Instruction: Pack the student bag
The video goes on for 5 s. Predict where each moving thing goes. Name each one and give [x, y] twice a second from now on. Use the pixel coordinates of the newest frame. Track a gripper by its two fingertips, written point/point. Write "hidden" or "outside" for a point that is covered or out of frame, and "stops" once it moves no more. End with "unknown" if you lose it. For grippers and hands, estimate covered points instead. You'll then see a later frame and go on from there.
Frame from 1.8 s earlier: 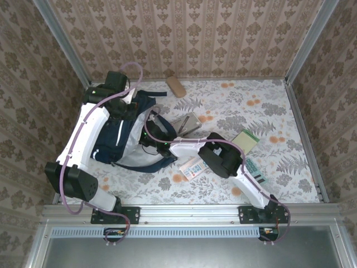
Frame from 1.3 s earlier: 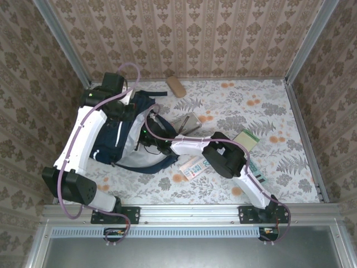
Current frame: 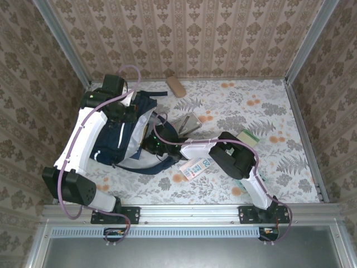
light green notepad: [243, 145] [243, 145] [243, 145] [243, 145] [243, 145] [243, 145] [240, 143] [232, 137] [223, 130] [224, 129] [226, 128]
robot's left gripper: [133, 117]/[133, 117] [134, 118]/[134, 118] [131, 118]/[131, 118] [129, 120]/[129, 120] [132, 120]/[132, 120] [136, 122]/[143, 123] [160, 124]/[171, 126] [172, 127]/[182, 128] [188, 133]/[195, 132] [206, 133]/[211, 132] [207, 133]/[213, 133]
robot's right gripper: [143, 146]/[143, 146] [134, 139]/[134, 139] [135, 136]/[143, 140] [163, 130]/[175, 133] [220, 126]/[238, 135] [245, 133]/[261, 144] [233, 142]/[248, 152] [214, 135]/[229, 145] [212, 124]/[227, 133] [227, 120]/[239, 126] [229, 122]/[240, 127]

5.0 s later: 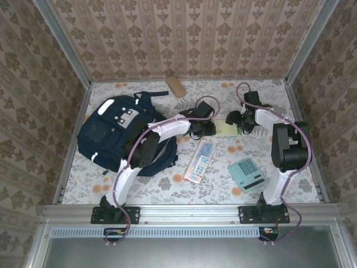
light green notepad: [226, 128] [226, 127] [226, 127] [224, 127] [222, 124] [219, 123] [216, 121] [214, 120] [206, 121] [195, 124] [169, 131]
robot's left gripper: [207, 133]/[213, 133] [209, 132]/[215, 131] [210, 131]/[215, 130] [209, 130]/[211, 130] [209, 128]/[211, 128] [208, 129]/[213, 129] [200, 113]/[209, 113] [159, 129]/[169, 130] [149, 140]/[157, 142] [149, 134]/[149, 134] [137, 122]/[137, 122]
robot's right gripper: [229, 122]/[240, 127] [232, 121]/[244, 126] [231, 123]/[242, 128] [227, 124]/[236, 129] [220, 120]/[225, 124] [223, 123]/[225, 125] [227, 115]/[229, 117] [217, 119]/[219, 120] [211, 124]/[213, 125] [198, 127]/[200, 128] [170, 134]/[172, 135]

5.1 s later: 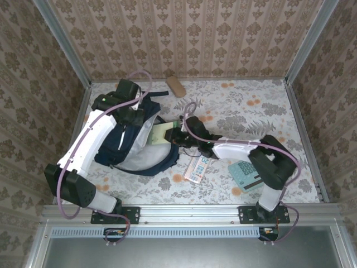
gray notebook: [184, 124] [185, 124] [185, 124] [185, 124] [185, 124] [186, 124] [188, 124] [190, 124] [198, 124] stops
robot's right gripper: [164, 135]/[166, 136] [133, 132]/[135, 133] [130, 132]/[140, 137] [134, 134]/[137, 135] [137, 138]/[147, 141] [165, 129]/[173, 131] [177, 125]/[184, 127] [184, 125]/[192, 128] [200, 122]/[214, 125] [189, 124]/[207, 129] [188, 126]/[205, 132]

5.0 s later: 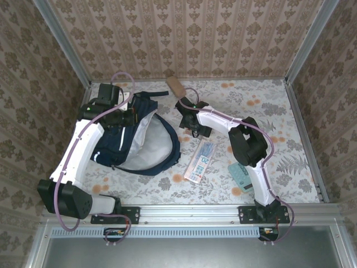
gray notebook: [199, 123] [197, 125] [182, 125] [167, 126] [148, 132] [145, 138] stops
teal calculator: [247, 175] [247, 175] [247, 175] [247, 175] [247, 175] [247, 175] [247, 175] [247, 175] [247, 175] [243, 172] [232, 158]
robot's left gripper: [134, 119]/[134, 119] [134, 119]/[134, 119] [133, 119]/[133, 119] [130, 115]/[130, 115] [130, 113]/[130, 113] [130, 113]/[130, 113] [131, 113]/[131, 113] [134, 115]/[134, 115] [136, 117]/[136, 117] stops
robot's right gripper: [188, 126]/[205, 132] [189, 130]/[203, 135] [187, 131]/[202, 134] [165, 133]/[182, 134] [145, 141]/[161, 143] [137, 140]/[156, 142] [163, 137]/[184, 138] [209, 149]/[227, 155] [242, 166]/[258, 177] [241, 171]/[257, 187] [224, 151]/[240, 163]

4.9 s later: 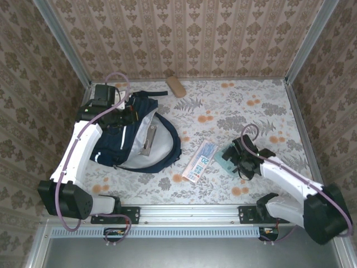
teal calculator: [233, 159] [229, 154] [225, 150] [221, 145] [220, 144] [214, 132] [173, 133] [151, 138] [153, 140] [143, 135] [141, 135]
robot's right gripper: [228, 157]/[244, 169] [220, 149]/[235, 159] [224, 157]/[229, 161] [225, 157]/[228, 160] [226, 156]/[227, 157] [221, 145]/[222, 145] [185, 144]/[186, 144] [162, 146]/[163, 147] [165, 149]/[166, 149] [153, 145]/[155, 146] [146, 144]/[151, 146]

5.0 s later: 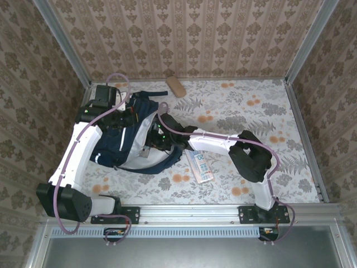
flat pack of pens: [198, 160] [198, 160] [198, 160] [198, 160] [198, 160] [196, 157] [192, 153] [187, 148] [177, 143] [162, 142] [152, 141]
robot's left gripper: [136, 119]/[136, 119] [136, 119]/[136, 119] [136, 119]/[136, 119] [136, 120]/[136, 120] [136, 119]/[136, 119] [136, 120]/[136, 120] [136, 120]/[136, 120] [135, 117]/[135, 117] [132, 115]/[133, 115] [132, 115]/[132, 115] [129, 112]/[129, 112]
robot's right gripper: [145, 144]/[150, 146] [152, 147]/[165, 150] [178, 149]/[193, 149] [206, 174]/[218, 172] [206, 179]/[215, 181] [207, 178]/[212, 181] [206, 167]/[206, 167] [191, 138]/[191, 138] [162, 127]/[162, 127] [147, 132]/[147, 132] [139, 131]/[145, 132]

